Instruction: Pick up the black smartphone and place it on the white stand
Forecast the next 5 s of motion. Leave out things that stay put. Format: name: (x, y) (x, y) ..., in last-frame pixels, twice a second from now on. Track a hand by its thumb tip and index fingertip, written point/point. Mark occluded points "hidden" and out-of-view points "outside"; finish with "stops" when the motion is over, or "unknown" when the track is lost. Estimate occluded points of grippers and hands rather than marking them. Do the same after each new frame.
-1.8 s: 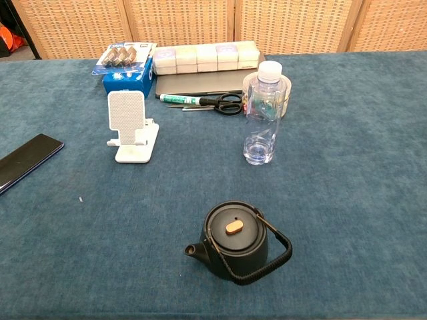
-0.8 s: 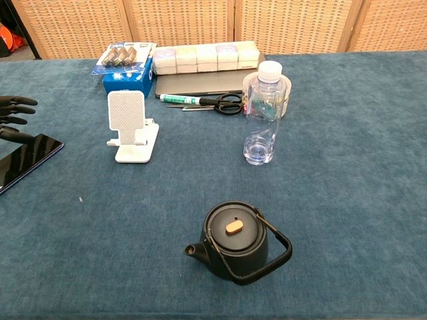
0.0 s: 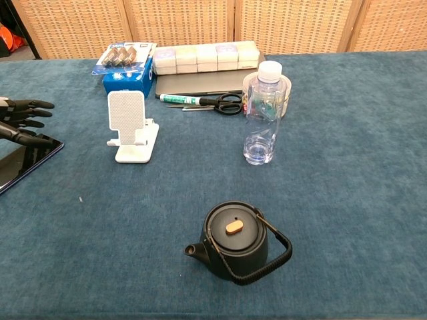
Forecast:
black smartphone: (20, 163) (23, 168) (23, 168) (23, 170) (23, 178) (24, 183) (24, 184) stops
five-fingered robot hand: (52, 143)/(54, 106) (66, 154)/(75, 111) (67, 151)/(76, 103) (65, 163)/(72, 117) (72, 184)/(86, 128) (59, 195)/(80, 129) (25, 199)/(45, 141) (0, 205)/(22, 159) (9, 208)/(36, 160) (25, 209)/(50, 163) (28, 210)/(51, 169)

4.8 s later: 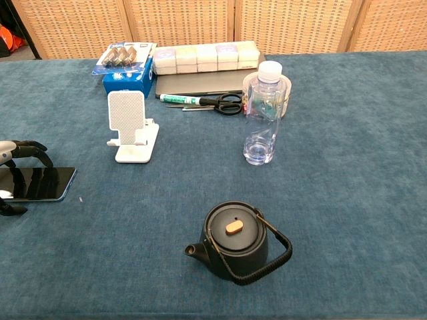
black smartphone: (24, 184) (21, 189) (22, 180) (34, 137) (65, 76) (108, 69) (122, 81) (121, 85) (125, 89) (125, 94) (125, 97)
five-fingered robot hand: (27, 210)/(52, 167) (28, 211)/(49, 172) (32, 202)/(52, 163) (39, 161)/(66, 124) (56, 102)/(98, 78) (90, 88)/(136, 86) (104, 98)/(149, 98) (104, 100)/(149, 103) (108, 103)/(153, 106) (108, 107)/(153, 111) (107, 110)/(153, 114)

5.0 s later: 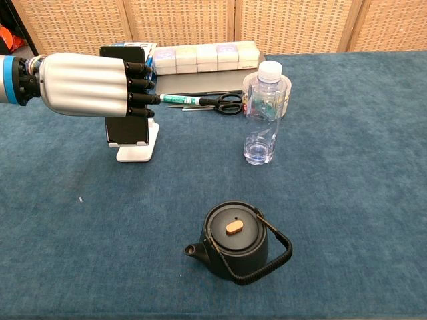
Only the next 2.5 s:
five-fingered robot hand: (107, 110)/(153, 114) (101, 109)/(157, 113) (96, 107)/(161, 108) (78, 98)/(140, 72) (52, 85)/(104, 24) outside

